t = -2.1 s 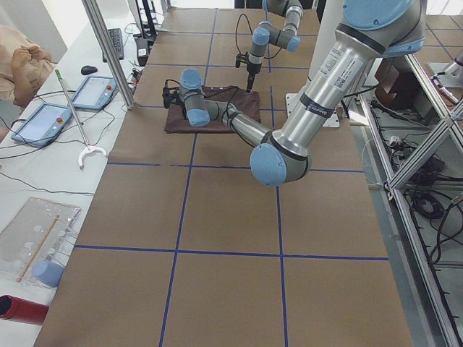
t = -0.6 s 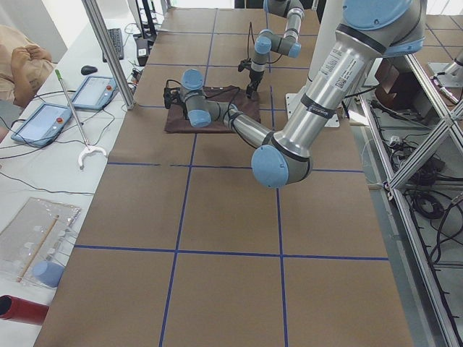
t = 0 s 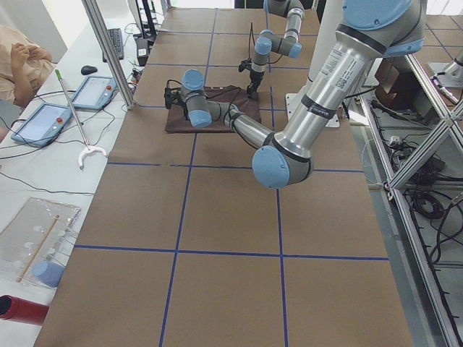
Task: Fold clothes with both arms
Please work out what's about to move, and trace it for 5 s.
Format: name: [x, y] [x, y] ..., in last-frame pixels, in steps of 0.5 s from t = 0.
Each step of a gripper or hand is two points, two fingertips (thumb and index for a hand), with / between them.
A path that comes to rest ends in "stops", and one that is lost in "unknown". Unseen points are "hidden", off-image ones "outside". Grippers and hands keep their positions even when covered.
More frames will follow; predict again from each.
dark brown shirt: [213, 110] [213, 110] [215, 109] [218, 108] [219, 107] [219, 106] [220, 106] [220, 106] [222, 105] [224, 105] [226, 104]
robot's left gripper: [186, 117]/[186, 110] [187, 117]/[186, 109] [187, 117]/[186, 109] [195, 115]/[193, 107] [232, 116]/[229, 108] [258, 127]/[253, 118] [270, 130]/[265, 123] [273, 130]/[269, 124] [270, 129]/[267, 124] [267, 126]/[267, 125] [272, 117]/[272, 117]
robot's right gripper: [251, 98]/[255, 94] [251, 97]/[254, 94] [251, 95]/[252, 95] [253, 92]/[253, 91] [258, 87]/[259, 87] [259, 87]/[259, 86] [259, 87]/[259, 86] [259, 87]/[259, 86] [259, 87]/[259, 86] [259, 87]/[259, 86] [264, 82]/[265, 82]

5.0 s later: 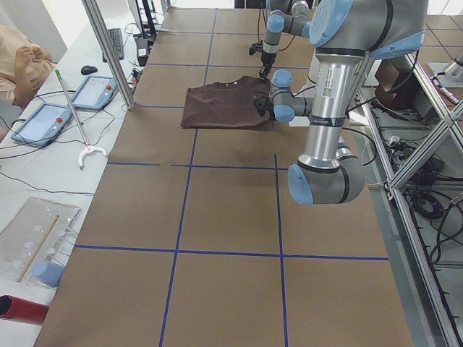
dark brown shirt: [226, 104] [226, 104] [224, 104] [220, 104] [217, 105] stops
robot's left gripper: [271, 118]/[271, 118] [268, 101]/[268, 101] [238, 97]/[237, 96] [215, 102]/[215, 102] [189, 118]/[189, 116] [182, 117]/[181, 109] [197, 112]/[197, 109] [215, 109]/[215, 109] [214, 104]/[214, 104] [192, 110]/[192, 110] [169, 114]/[169, 114]
robot's right gripper: [264, 83]/[264, 83] [262, 74]/[262, 73] [236, 71]/[236, 71] [217, 77]/[217, 77] [189, 84]/[194, 81] [177, 72]/[187, 67] [179, 72]/[189, 68] [181, 72]/[190, 67] [188, 65]/[198, 61] [198, 55]/[206, 52] [199, 52]/[207, 49]

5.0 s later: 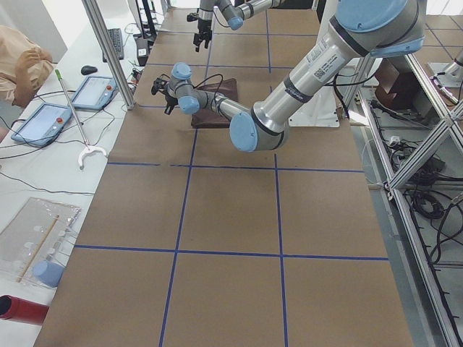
human hand: [30, 51]/[38, 51] [31, 52]/[39, 51] [31, 53]/[39, 52] [31, 51]/[39, 51] [30, 48]/[38, 50] [27, 48]/[36, 51] [25, 48]/[33, 52] [23, 49]/[31, 53] [21, 49]/[30, 53] stops
robot's left gripper: [170, 113]/[170, 113] [159, 139]/[159, 139] [145, 170]/[145, 170] [158, 190]/[165, 179] [184, 223]/[194, 201] [187, 233]/[197, 210] [183, 232]/[192, 208] [186, 225]/[193, 202] [189, 227]/[196, 203] [186, 224]/[193, 200] [179, 227]/[186, 201]
robot's right gripper: [199, 53]/[207, 49] [201, 42]/[207, 38] [209, 23]/[212, 18] [226, 12]/[227, 6] [229, 9]/[230, 3] [230, 9]/[231, 3] [231, 10]/[232, 5] [235, 13]/[237, 7] stops

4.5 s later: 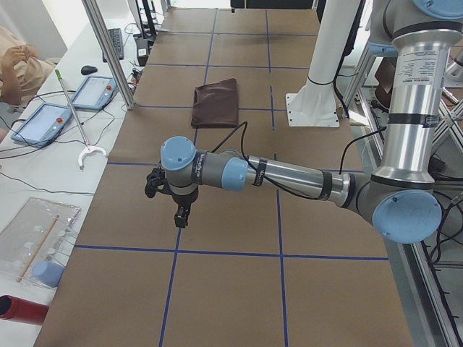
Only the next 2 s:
robot's left gripper: [185, 223]/[192, 200] [179, 227]/[186, 202] [183, 232]/[189, 206] [202, 245]/[205, 219] [208, 246]/[211, 219]

